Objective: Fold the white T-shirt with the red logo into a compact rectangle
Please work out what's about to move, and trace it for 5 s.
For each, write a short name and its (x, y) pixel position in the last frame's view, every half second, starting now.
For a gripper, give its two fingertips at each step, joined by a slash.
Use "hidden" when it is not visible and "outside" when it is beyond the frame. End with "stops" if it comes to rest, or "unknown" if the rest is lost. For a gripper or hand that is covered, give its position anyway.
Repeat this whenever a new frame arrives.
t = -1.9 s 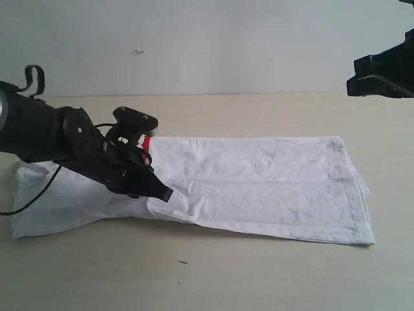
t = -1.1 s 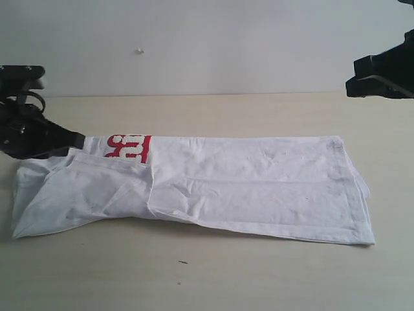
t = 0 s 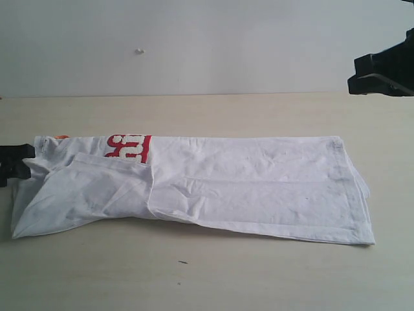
robot's left gripper: (8, 181)/(33, 174) (50, 169)/(69, 161) (64, 180)/(83, 175) (78, 185)/(95, 182) (90, 166)/(91, 165) (111, 163)/(111, 164) (90, 141)/(100, 149) (87, 108)/(105, 115) (143, 209)/(144, 209) (112, 141)/(120, 147) (14, 152)/(38, 149)

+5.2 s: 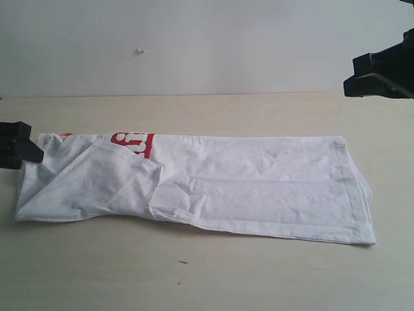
white T-shirt with red logo: (201, 183) (201, 183) (201, 183) (203, 182) (205, 181) (207, 180) (231, 170) (259, 164) (296, 174) (308, 186) (308, 188)
robot's left gripper: (24, 165)/(47, 159) (25, 168)/(48, 163) (21, 172)/(43, 167) (15, 178)/(38, 171) (50, 180)/(54, 179) (64, 146)/(67, 145) (102, 91)/(105, 91) (229, 61)/(234, 60) (335, 98)/(342, 99) (301, 103)/(340, 119) (149, 99)/(166, 107)
robot's right gripper: (343, 90)/(343, 90) (342, 88)/(343, 88) (343, 87)/(343, 87) (343, 86)/(343, 86) (342, 86)/(342, 86) (342, 86)/(342, 86) (337, 54)/(339, 54) outside outside outside (390, 111)/outside

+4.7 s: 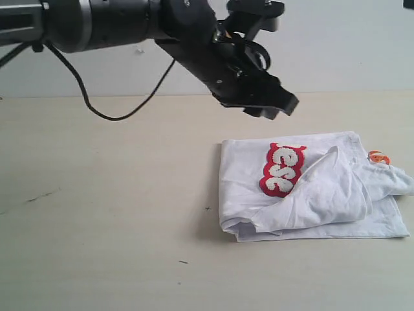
white T-shirt with red logo: (308, 188) (308, 188) (307, 188) (306, 188) (305, 184) (303, 178) (302, 178) (301, 182) stops
robot's left gripper: (255, 102)/(278, 113) (107, 102)/(125, 107) (104, 99)/(122, 103) (104, 99)/(122, 103) (104, 96)/(123, 100) stops
robot's right gripper: outside/(409, 2) (409, 148)/outside (374, 182)/(398, 193) (365, 185)/(385, 195) (320, 129)/(322, 130) (326, 98)/(328, 97) (327, 92)/(351, 90) (273, 133)/(303, 127) (277, 153)/(306, 149) (292, 142)/(295, 142) (313, 136)/(316, 135)

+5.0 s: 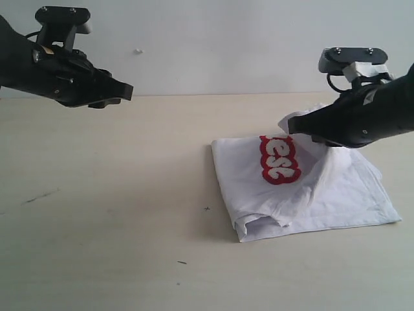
white T-shirt with red logo: (301, 182) (309, 185) (314, 188) (316, 189) (317, 189) (317, 190) (319, 190) (320, 192) (320, 192) (296, 189) (259, 185)
robot's left gripper: (105, 96)/(123, 99) (103, 101)/(121, 105) (103, 104)/(122, 108) (103, 98)/(122, 102) (103, 99)/(122, 102) (103, 106)/(122, 109) (103, 103)/(122, 106) (103, 103)/(122, 106) (103, 103)/(122, 106) (113, 116)/(113, 116) (113, 115)/(113, 115)
robot's right gripper: (315, 136)/(318, 136) (365, 150)/(368, 151) (390, 148)/(413, 159) outside (387, 217)/(388, 218) (381, 221)/(381, 221) (383, 157)/(383, 157) (338, 228)/(338, 228) (335, 174)/(336, 174) (335, 195)/(335, 195) (242, 188)/(242, 188)

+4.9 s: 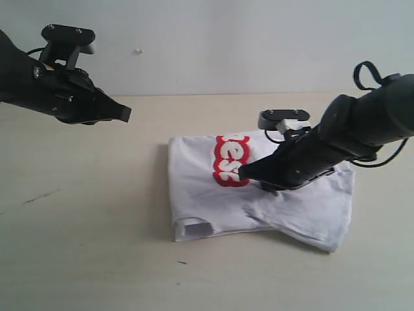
white T-shirt with red logo: (263, 185) (243, 185) (232, 186) stops
robot's left gripper: (113, 115)/(113, 115) (115, 118)/(116, 119) (101, 92)/(102, 93) (30, 53)/(30, 53) outside outside outside outside outside outside outside
robot's right gripper: (264, 188)/(264, 188) (232, 142)/(232, 142) (283, 88)/(283, 88) (365, 24)/(365, 24) outside outside outside stops

